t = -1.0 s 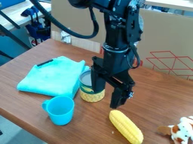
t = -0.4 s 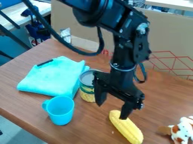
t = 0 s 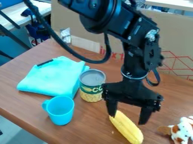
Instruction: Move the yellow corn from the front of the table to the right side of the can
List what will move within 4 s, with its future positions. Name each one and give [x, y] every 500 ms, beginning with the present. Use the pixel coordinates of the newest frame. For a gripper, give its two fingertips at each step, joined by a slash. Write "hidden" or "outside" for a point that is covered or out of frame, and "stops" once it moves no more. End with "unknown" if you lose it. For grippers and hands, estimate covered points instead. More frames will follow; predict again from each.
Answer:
yellow corn cob: [126, 127] [126, 127] [127, 127] [131, 126] [130, 126] [134, 94] [125, 86] [126, 85] [126, 87]
black robot gripper: [112, 117]/[141, 124] [112, 122]/[140, 125] [119, 123]/[147, 123] [120, 128]/[145, 129] [119, 130]/[141, 133] [124, 95]/[140, 105] [117, 87]/[131, 95] [117, 87]/[131, 94] [116, 87]/[132, 96]

